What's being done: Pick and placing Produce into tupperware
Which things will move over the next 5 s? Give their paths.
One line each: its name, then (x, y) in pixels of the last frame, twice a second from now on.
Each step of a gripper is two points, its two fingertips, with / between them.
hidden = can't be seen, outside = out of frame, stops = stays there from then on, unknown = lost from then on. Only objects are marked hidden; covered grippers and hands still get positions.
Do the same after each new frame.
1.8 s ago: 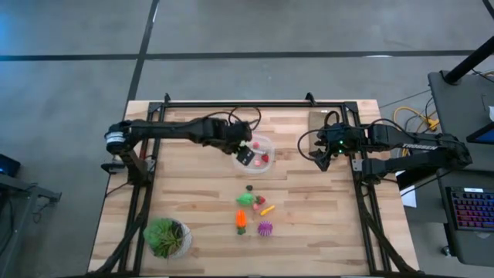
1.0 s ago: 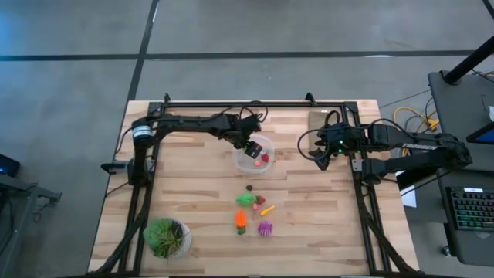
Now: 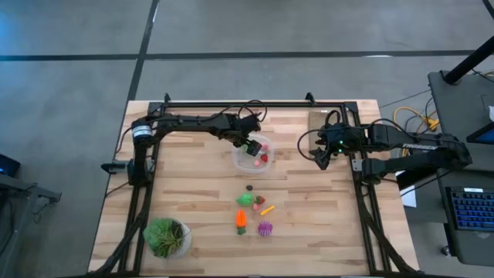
green toy artichoke: (246, 199) (246, 199) (246, 199) (246, 199) (246, 199) (246, 199) (246, 199) (243, 196) (239, 168) (240, 159) (243, 155)
robot's left gripper: (241, 140)/(253, 148) (244, 159)/(249, 175) (245, 184)/(245, 202) (246, 192)/(246, 209) (248, 191)/(248, 208) (246, 193)/(245, 206) (249, 194)/(248, 206) (246, 193)/(246, 204) (241, 163)/(244, 174) (240, 149)/(246, 156) (246, 150)/(253, 156)

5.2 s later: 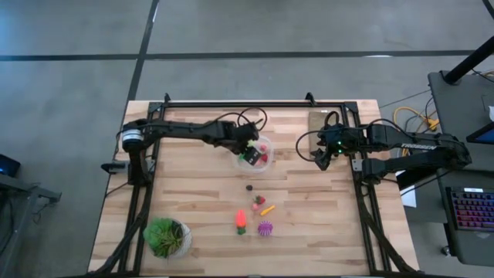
robot's left gripper: (245, 147)/(252, 152) (244, 147)/(251, 153) (243, 144)/(250, 150) (238, 147)/(249, 155) (249, 162)/(252, 177) (250, 177)/(250, 190) (251, 180)/(251, 190) (250, 180)/(251, 191) (253, 183)/(254, 194) (252, 184)/(252, 191) (252, 184)/(252, 188)

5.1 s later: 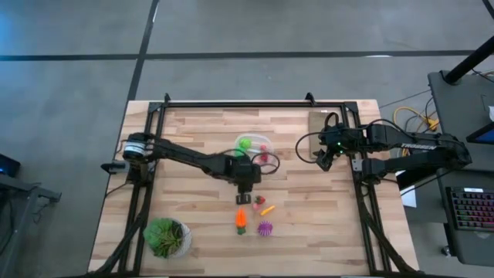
robot's left gripper: (253, 180)/(253, 185) (252, 144)/(253, 149) (247, 145)/(250, 155) (258, 186)/(257, 196) (254, 183)/(255, 194) (220, 173)/(223, 182) (202, 169)/(204, 179) (198, 169)/(199, 179) (199, 170)/(199, 180) (202, 172)/(203, 182) (211, 180)/(213, 189)
robot's right gripper: (314, 153)/(320, 144) (314, 153)/(320, 144) (314, 153)/(320, 144) (314, 153)/(320, 144) (309, 170)/(313, 160) (282, 192)/(283, 182) (262, 205)/(265, 194) (258, 206)/(260, 198) (256, 186)/(259, 179) (256, 155)/(260, 151) (252, 155)/(258, 146)

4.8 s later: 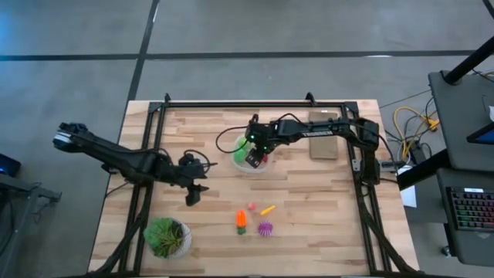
pink toy raspberry: (251, 206) (251, 206) (251, 206) (251, 206) (251, 206) (252, 206) (253, 205) (252, 204) hidden (258, 148) (258, 148)
robot's left gripper: (207, 178)/(209, 188) (226, 192)/(226, 202) (247, 200)/(246, 210) (252, 202)/(252, 212) (252, 199)/(252, 209) (254, 200)/(253, 209) (255, 200)/(255, 207) (255, 188)/(255, 192) (249, 144)/(250, 148) (251, 143)/(253, 151) (249, 157)/(251, 170)
robot's right gripper: (253, 155)/(257, 149) (259, 156)/(265, 145) (292, 156)/(298, 143) (305, 158)/(312, 146) (304, 158)/(311, 146) (305, 158)/(311, 146) (305, 157)/(311, 146) (305, 157)/(312, 146) (305, 157)/(312, 146) (305, 157)/(312, 146) (305, 162)/(311, 151)

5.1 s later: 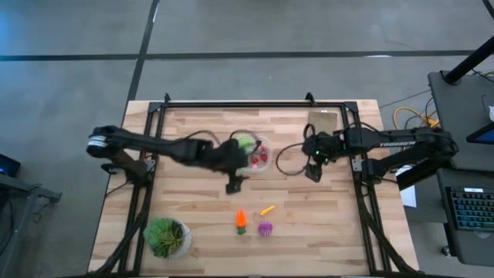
yellow baby corn: (267, 210) (267, 210) (267, 210) hidden hidden hidden hidden hidden (260, 155) hidden (259, 163)
robot's left gripper: (248, 163)/(249, 176) (229, 192)/(232, 205) (222, 200)/(224, 213) (217, 198)/(219, 211) (216, 196)/(218, 210) (217, 195)/(219, 209) (217, 195)/(219, 208) (217, 195)/(219, 208) (217, 193)/(219, 206) (218, 189)/(221, 202) (216, 187)/(218, 200)
robot's right gripper: (304, 167)/(309, 155) (295, 197)/(294, 184) (274, 217)/(271, 205) (267, 224)/(266, 212) (267, 218)/(266, 207) (270, 214)/(269, 206) (268, 211)/(268, 208) (265, 209)/(265, 207) (261, 159)/(262, 157) (259, 159)/(261, 156) (266, 184)/(266, 173)

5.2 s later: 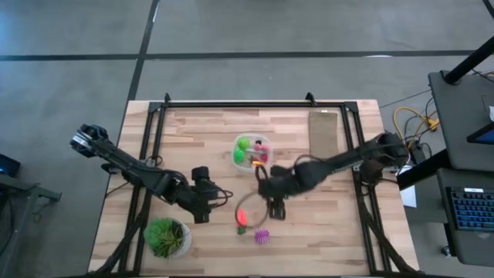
robot's left gripper: (218, 190)/(218, 203) (212, 200)/(211, 211) (216, 204)/(214, 217) stops
robot's right gripper: (267, 201)/(268, 190) (271, 233)/(273, 222) (268, 243)/(271, 230) (266, 246)/(268, 231) (261, 244)/(263, 229) (251, 254)/(252, 238) (255, 251)/(256, 235) (251, 244)/(254, 229) (256, 241)/(258, 227) (256, 242)/(258, 229) (250, 201)/(255, 188)

